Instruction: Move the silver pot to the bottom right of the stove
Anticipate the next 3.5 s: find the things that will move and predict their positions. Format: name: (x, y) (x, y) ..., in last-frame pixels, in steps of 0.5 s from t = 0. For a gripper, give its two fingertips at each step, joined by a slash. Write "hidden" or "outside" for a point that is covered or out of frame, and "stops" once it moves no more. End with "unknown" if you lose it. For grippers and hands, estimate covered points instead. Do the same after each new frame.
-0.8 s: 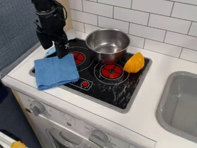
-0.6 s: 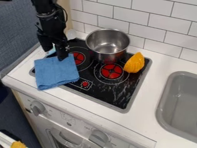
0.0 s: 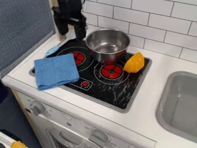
silver pot: (108, 46) (108, 46) (108, 46) (103, 41) (96, 33) (101, 66) (105, 83) (108, 91)
black robot gripper: (63, 33)/(80, 39) (72, 33)/(87, 37) (82, 43)/(92, 45) (81, 40)/(88, 42) (73, 30)/(78, 33) (79, 56)/(83, 60) (85, 70)/(88, 74) (88, 74)/(94, 81)

